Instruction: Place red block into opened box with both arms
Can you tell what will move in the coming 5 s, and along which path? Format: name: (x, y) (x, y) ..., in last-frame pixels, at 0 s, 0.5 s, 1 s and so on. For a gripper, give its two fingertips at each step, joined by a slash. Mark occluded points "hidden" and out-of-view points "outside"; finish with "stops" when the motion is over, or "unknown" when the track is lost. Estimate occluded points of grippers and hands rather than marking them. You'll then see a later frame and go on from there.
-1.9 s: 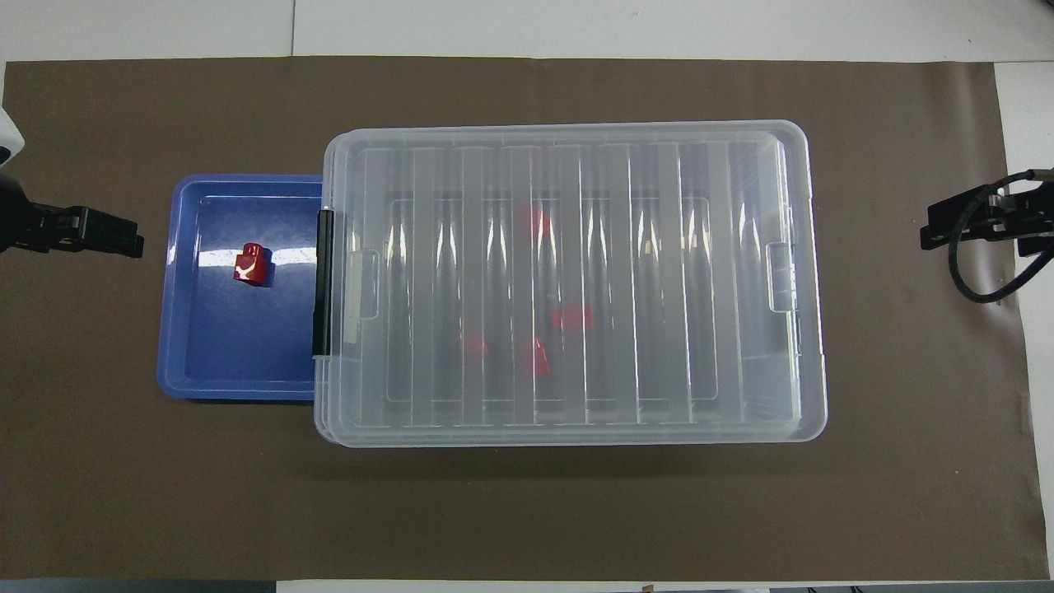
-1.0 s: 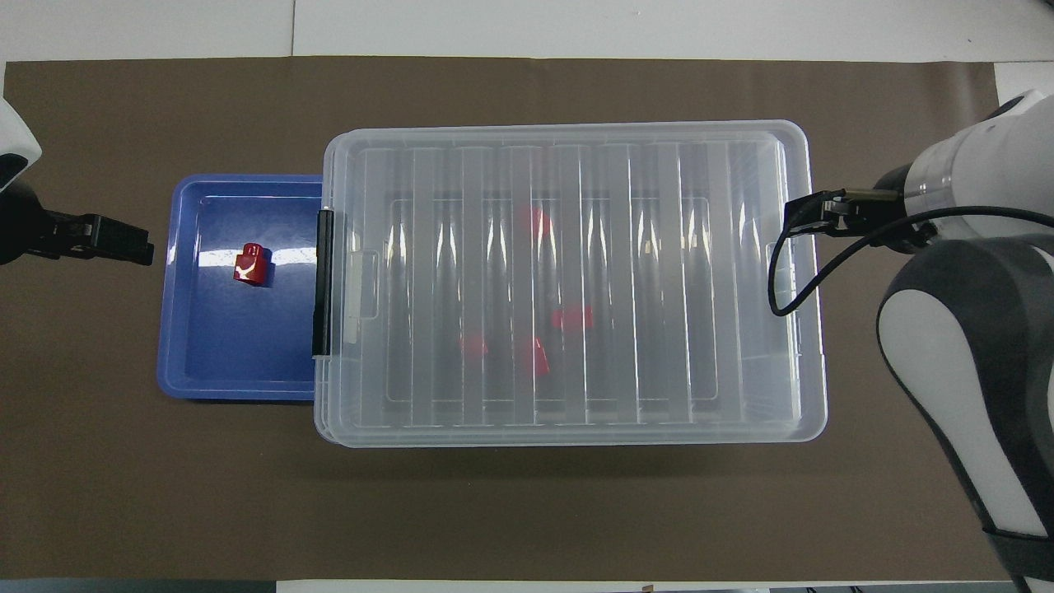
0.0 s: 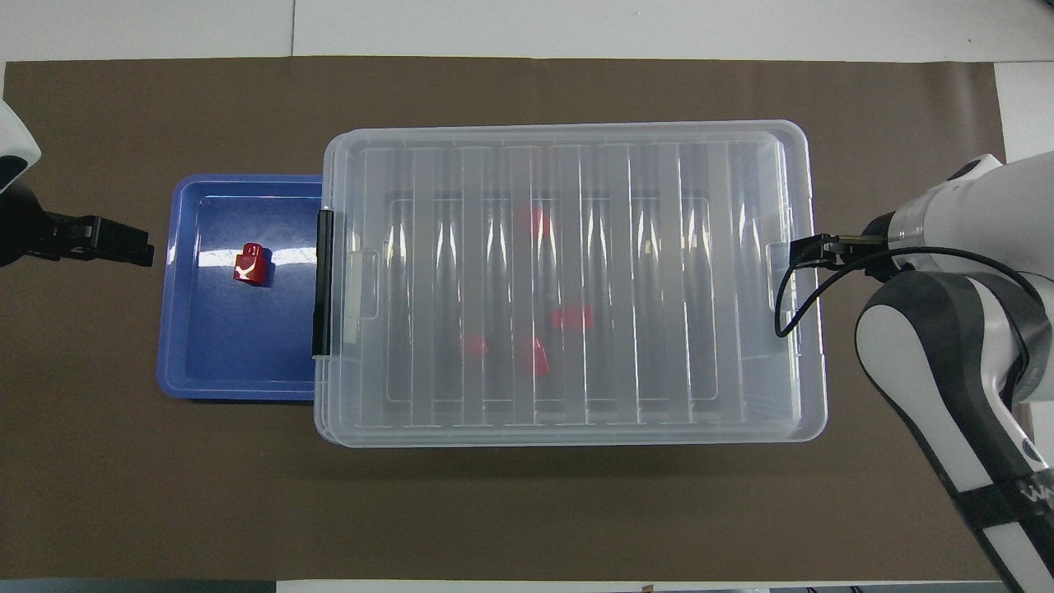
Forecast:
clear plastic lid: (571, 283) (614, 283) (658, 285) (700, 285) (729, 287) (746, 287) (763, 287) stops
robot's left gripper: (140, 252)/(55, 248) (147, 252)/(64, 249) (188, 253)/(113, 250) (254, 262)/(191, 256) (268, 267)/(212, 257) (261, 272)/(220, 263) (252, 259)/(232, 256) (259, 255)/(233, 253) (382, 269)/(355, 270) (438, 265)/(416, 266) (450, 260)/(429, 262)
robot's right gripper: (866, 266)/(799, 260) (907, 263)/(840, 261) (946, 263)/(880, 265) (993, 264)/(926, 270) (1028, 265)/(960, 273) (1043, 267)/(976, 275) outside/(993, 275) outside/(993, 275) (1026, 241)/(951, 252) (983, 239)/(904, 246) (1010, 241)/(937, 247)

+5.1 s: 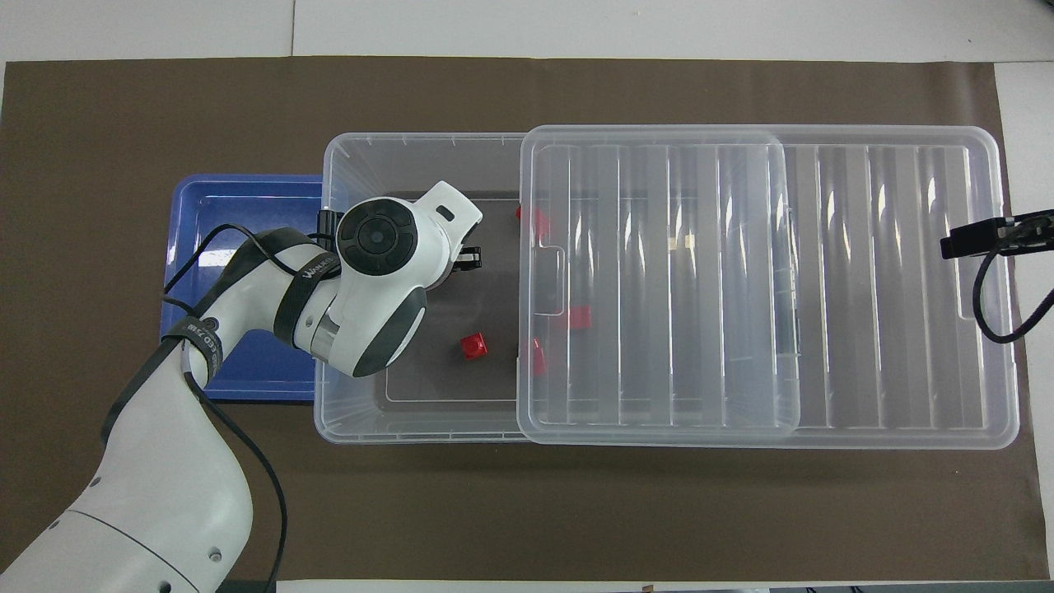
clear plastic lid: (766, 287) (766, 287) (766, 287) (766, 287) (748, 284) (699, 282) (648, 282) (601, 282) (582, 283) stops
robot's left gripper: (449, 259)/(429, 261) (462, 245)/(404, 251) (425, 247)/(355, 255) (319, 251)/(243, 251) (234, 251)/(158, 249) (170, 254)/(91, 251) (131, 253)/(46, 249) (132, 265)/(46, 261) stops
robot's right gripper: (1013, 242)/(947, 247) (1040, 256)/(1037, 257) (1050, 265)/(1050, 265) (1031, 267)/(1031, 267) (987, 257)/(986, 257) (933, 250)/(933, 250) (885, 248)/(884, 248) (839, 249)/(839, 249) (825, 250)/(824, 250) stops

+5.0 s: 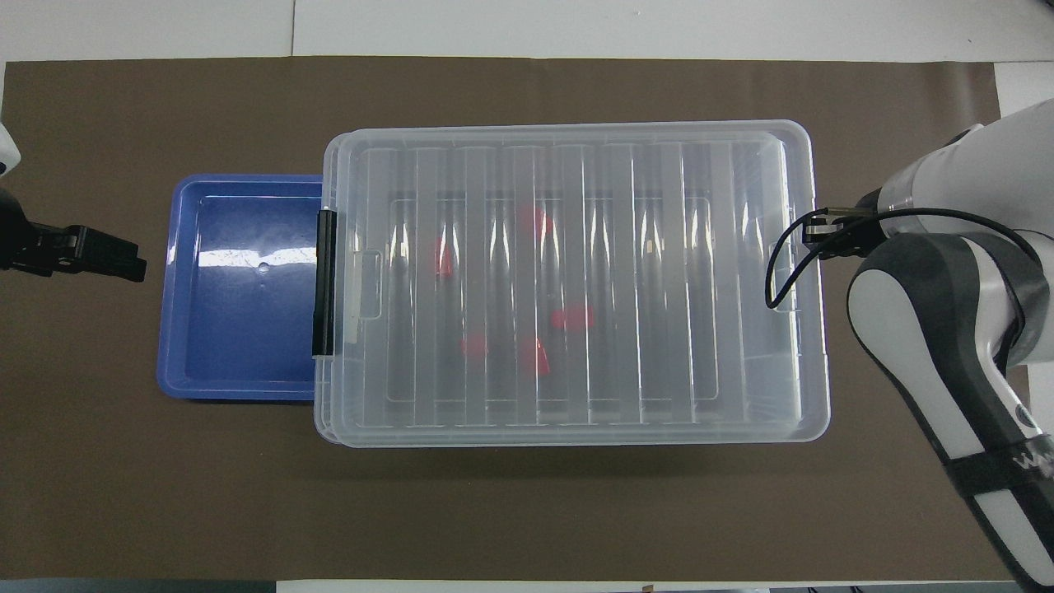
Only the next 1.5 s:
robot's right gripper: (819, 250)/(819, 250) (816, 250)/(815, 250) (884, 241)/(883, 241) (997, 255)/(951, 249)

